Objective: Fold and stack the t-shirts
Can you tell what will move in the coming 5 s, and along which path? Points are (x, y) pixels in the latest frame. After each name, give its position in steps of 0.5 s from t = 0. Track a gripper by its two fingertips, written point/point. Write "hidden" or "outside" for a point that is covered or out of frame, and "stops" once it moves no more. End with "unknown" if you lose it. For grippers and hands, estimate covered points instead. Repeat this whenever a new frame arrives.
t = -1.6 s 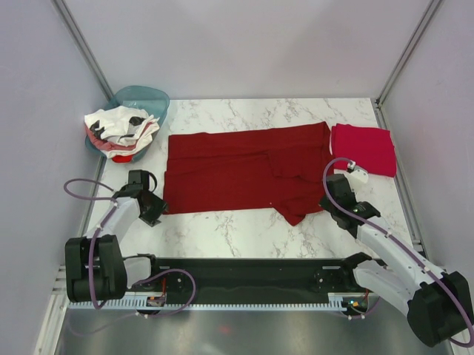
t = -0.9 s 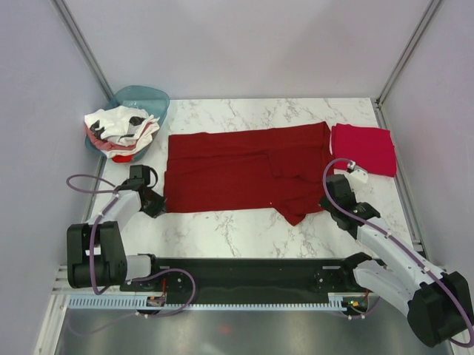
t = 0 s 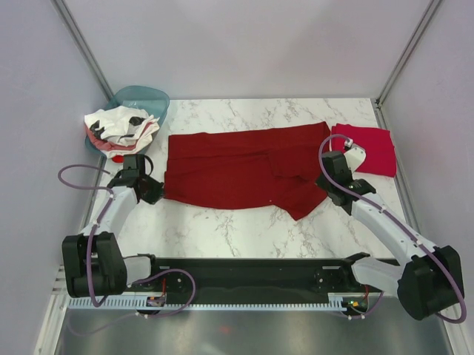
dark red t-shirt: (250, 169) (250, 163) (250, 158) stops
robot's left gripper: (163, 194)/(163, 194) (163, 184)/(163, 184) (164, 173)/(164, 173) (165, 165)/(165, 165) (163, 163)/(167, 155) (171, 173)/(174, 166) (200, 177)/(205, 172) (203, 173)/(208, 169) stops
robot's right gripper: (324, 178)/(324, 178) (326, 164)/(326, 164) (325, 153)/(325, 153) (323, 147)/(323, 147) (315, 134)/(329, 147) (317, 157)/(330, 167) (298, 177)/(309, 185) (297, 176)/(303, 181) (297, 168)/(297, 168) (292, 162)/(298, 167) (291, 165)/(298, 171)

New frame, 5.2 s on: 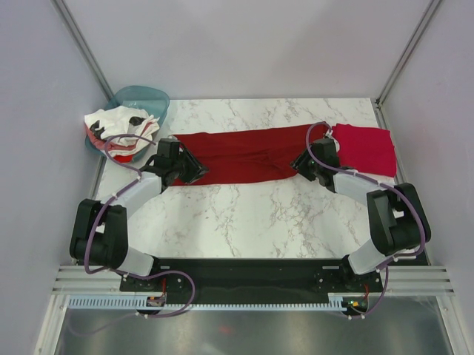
robot's left gripper: (203, 174)/(208, 170) (203, 174)/(208, 170) (203, 174)/(208, 170) (203, 174)/(208, 170) (204, 174)/(209, 169) (204, 174)/(209, 170) (206, 175)/(211, 171) (195, 173)/(202, 167) (169, 194)/(176, 181) (166, 199)/(173, 188) (169, 190)/(172, 184)
robot's right gripper: (290, 165)/(297, 170) (291, 165)/(297, 168) (292, 169)/(296, 172) (292, 159)/(292, 159) (278, 136)/(278, 136) (270, 122)/(283, 130) (307, 139)/(316, 145) (319, 167)/(332, 177) (314, 173)/(323, 181) (320, 172)/(320, 172) (318, 160)/(318, 160)

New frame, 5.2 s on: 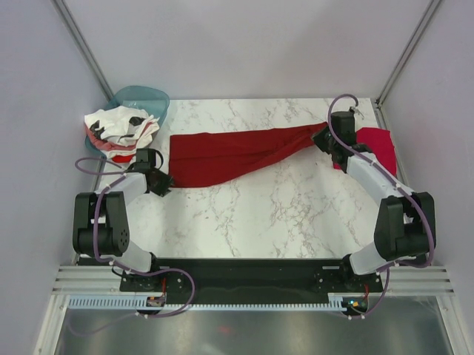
dark red t-shirt: (240, 153) (250, 157) (251, 158) (249, 159) (236, 159) (225, 163) (224, 174) (232, 180) (232, 180) (232, 179) (234, 176)
robot's left gripper: (169, 189)/(172, 184) (169, 190)/(172, 185) (169, 190)/(172, 185) (164, 189)/(164, 189) (157, 195)/(157, 195) (187, 214)/(187, 214) (225, 246)/(225, 246) (252, 255)/(258, 253) (222, 222)/(237, 215) (193, 216)/(208, 208) (191, 223)/(207, 217)
robot's right gripper: (314, 137)/(314, 137) (320, 179)/(326, 185) (321, 172)/(332, 183) (330, 182)/(330, 182) (315, 170)/(315, 170) (294, 136)/(294, 136) (273, 128)/(273, 128) (275, 119)/(278, 122) (277, 116)/(288, 124) (273, 128)/(273, 128) (268, 115)/(278, 121)

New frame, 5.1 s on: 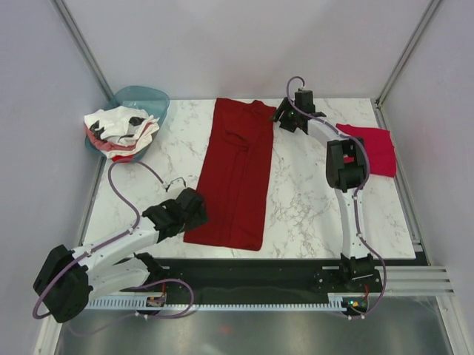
dark red t-shirt: (235, 175) (235, 175) (235, 175) (235, 175) (245, 174) (245, 174) (245, 174) (245, 174) (245, 176) (244, 181) (244, 182)
robot's left gripper: (191, 222)/(206, 215) (188, 212)/(202, 205) (193, 183)/(205, 175) (199, 175)/(210, 168) (216, 157)/(226, 152) (226, 126)/(236, 122) (229, 136)/(238, 132) (231, 139)/(239, 135) (235, 140)/(235, 140) (230, 149)/(230, 149) (229, 145)/(235, 143)
robot's right gripper: (270, 120)/(280, 126) (272, 162)/(282, 166) (265, 175)/(272, 178) (268, 176)/(268, 176) (281, 172)/(288, 174) (283, 176)/(291, 179) (282, 173)/(291, 176) (281, 174)/(290, 178) (281, 176)/(289, 179) stops

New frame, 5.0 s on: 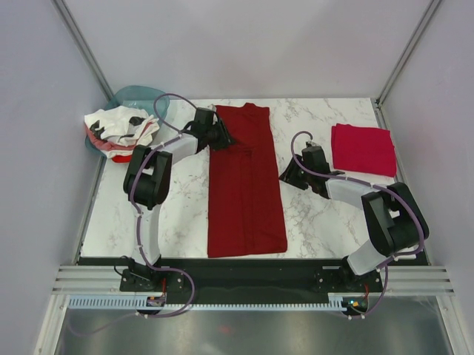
robot's left gripper: (229, 145)/(235, 143) (231, 141)/(236, 138) (229, 141)/(235, 138) (229, 147)/(237, 143) (234, 150)/(242, 147) (237, 156)/(244, 153) (232, 157)/(240, 154) (220, 140)/(228, 136) (209, 135)/(214, 132) (212, 128)/(217, 124) (198, 164)/(212, 157)

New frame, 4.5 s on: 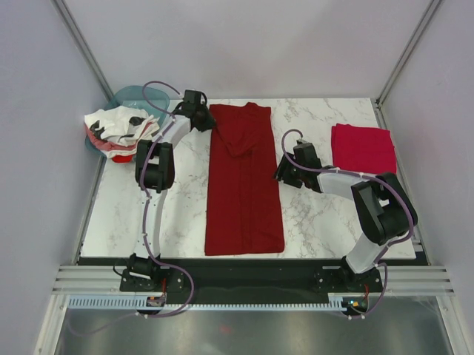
dark red t-shirt: (243, 180) (243, 180) (243, 180) (243, 180) (243, 180) (243, 180) (243, 174) (243, 163) (242, 152) stops
robot's left gripper: (212, 127)/(216, 125) (199, 162)/(213, 155) (192, 217)/(204, 214) (203, 240)/(214, 238) (205, 245)/(211, 243) (207, 245)/(207, 245) (216, 217)/(216, 217) (208, 178)/(208, 178) (213, 153)/(213, 153) (202, 150)/(218, 139) (196, 197)/(210, 188)
robot's right gripper: (273, 177)/(284, 181) (277, 179)/(292, 183) (280, 229)/(294, 228) (277, 241)/(287, 240) (279, 242)/(282, 242) (281, 242)/(281, 242) (277, 213)/(277, 213) (277, 172)/(277, 172) (278, 148)/(278, 148) (270, 134)/(288, 138) (279, 186)/(293, 189)

